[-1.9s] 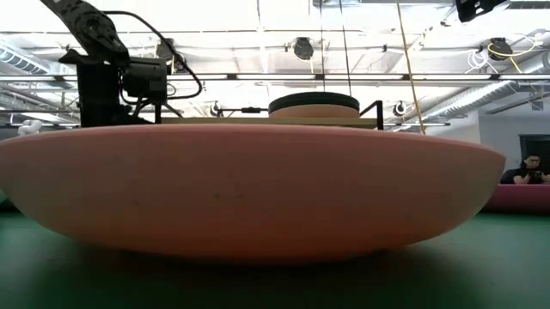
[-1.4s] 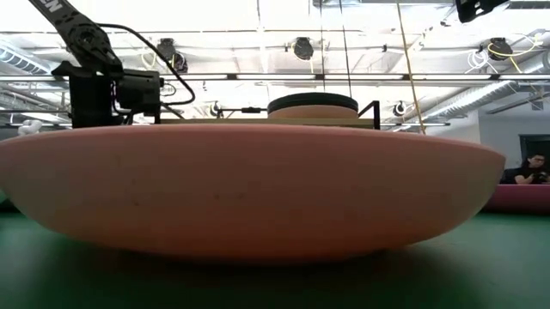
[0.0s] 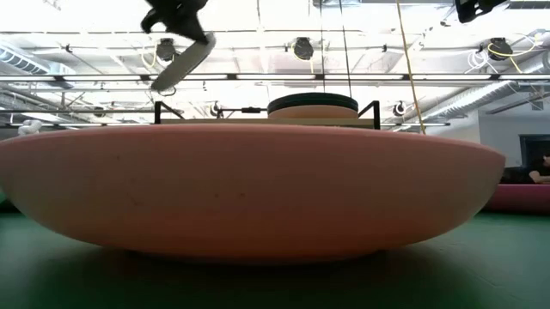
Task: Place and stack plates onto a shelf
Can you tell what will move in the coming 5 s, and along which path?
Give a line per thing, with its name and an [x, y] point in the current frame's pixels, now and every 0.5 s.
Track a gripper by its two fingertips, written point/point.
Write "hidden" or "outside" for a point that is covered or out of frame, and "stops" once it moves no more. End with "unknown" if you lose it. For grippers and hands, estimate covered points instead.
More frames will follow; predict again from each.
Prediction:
grey-green plate: [183, 63] [244, 72] [304, 82] [311, 91] [313, 96] stops
robot's left gripper: [209, 43]/[209, 43] [288, 15]/[288, 15] [313, 71]/[314, 71] [314, 72]/[316, 72] [305, 42]/[308, 41] outside outside outside outside stops
robot's right gripper: outside outside outside outside outside outside [468, 29]/[450, 40] [482, 84]/[462, 92] [530, 142]/[509, 147] [544, 165]/[522, 168] [546, 195]/[530, 194]

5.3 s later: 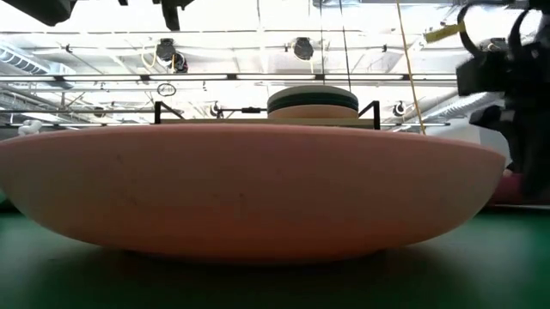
magenta plate: [521, 190] [354, 49] [288, 63] [222, 76] [222, 105] [222, 111] stops
robot's left gripper: outside outside outside outside outside outside outside [187, 4]/[187, 0] [181, 51]/[181, 47] [102, 139]/[98, 135] [70, 181]/[67, 182]
robot's right gripper: [525, 182]/[524, 182] outside outside [226, 70]/[226, 70] [232, 109]/[232, 109] [233, 110]/[233, 108] [233, 68]/[235, 66] outside outside outside outside

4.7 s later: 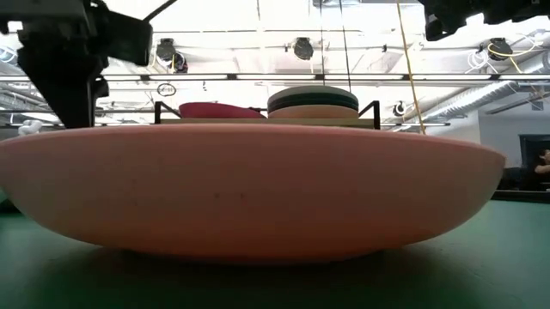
beige plate: hidden hidden hidden hidden [229, 17] [228, 88] [225, 101] [224, 104] [224, 109] [219, 102] [225, 101]
robot's left gripper: [90, 148]/[87, 145] [66, 193]/[63, 194] [70, 203]/[69, 205] [125, 100]/[124, 100] [224, 12]/[224, 12] [226, 86]/[226, 86] [220, 93]/[219, 95] [214, 93]/[213, 95] [224, 104]/[224, 106] stops

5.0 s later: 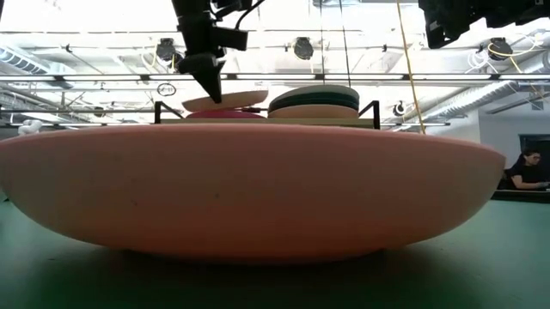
salmon pink plate: [247, 192] [247, 192] [247, 192] [247, 192] [247, 192] [247, 192] [247, 192] [238, 195] [269, 117] [283, 14] [246, 16]
robot's left gripper: [221, 103]/[221, 103] [218, 110]/[218, 110] [215, 107]/[214, 108] [212, 74]/[212, 73] [224, 5]/[223, 4] outside outside outside outside outside outside
robot's right gripper: outside/[423, 2] outside/[423, 2] outside/[423, 2] outside/[423, 2] outside/[419, 13] [445, 36]/[416, 44] [490, 126]/[444, 113] [443, 184]/[406, 158] [418, 176]/[415, 175] [330, 24]/[330, 23] [255, 9]/[255, 9]

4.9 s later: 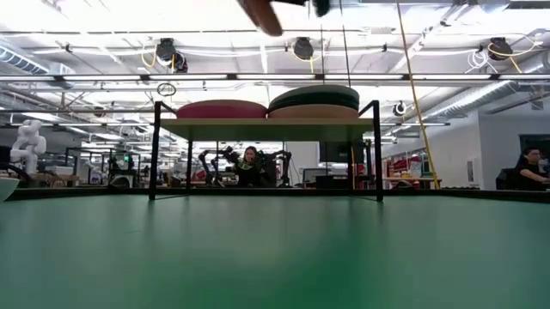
salmon pink plate: [251, 0] [227, 81] [223, 97] [221, 106] stops
light green plate: [3, 190] [3, 190] [3, 190] [3, 190] [3, 190] [3, 190] [3, 190] [3, 190] [3, 190] [8, 176] [28, 167]
robot's left gripper: outside outside outside outside outside [117, 45]/[117, 45] outside outside outside outside outside
robot's right gripper: outside [244, 86]/[244, 86] [239, 100]/[239, 98] [250, 79]/[249, 74] outside outside outside stops

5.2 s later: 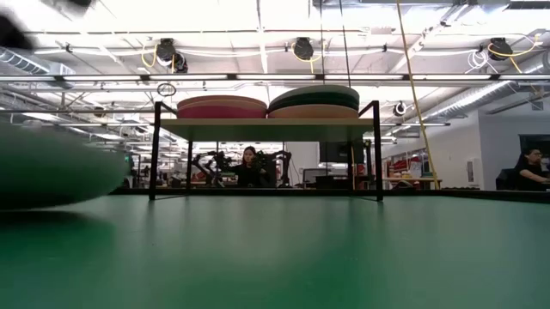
light green plate: [39, 167] [191, 21] [207, 59] [222, 92] [222, 94] [222, 97] stops
robot's left gripper: outside [175, 7]/[175, 7] [207, 75]/[207, 76] [215, 84]/[214, 84] [219, 75]/[217, 75] outside outside [167, 27]/[166, 22] [160, 56]/[160, 56] [156, 70]/[156, 70] [156, 67]/[156, 67]
robot's right gripper: outside outside outside outside outside outside outside [456, 9]/[456, 9] [446, 53]/[446, 53] stops

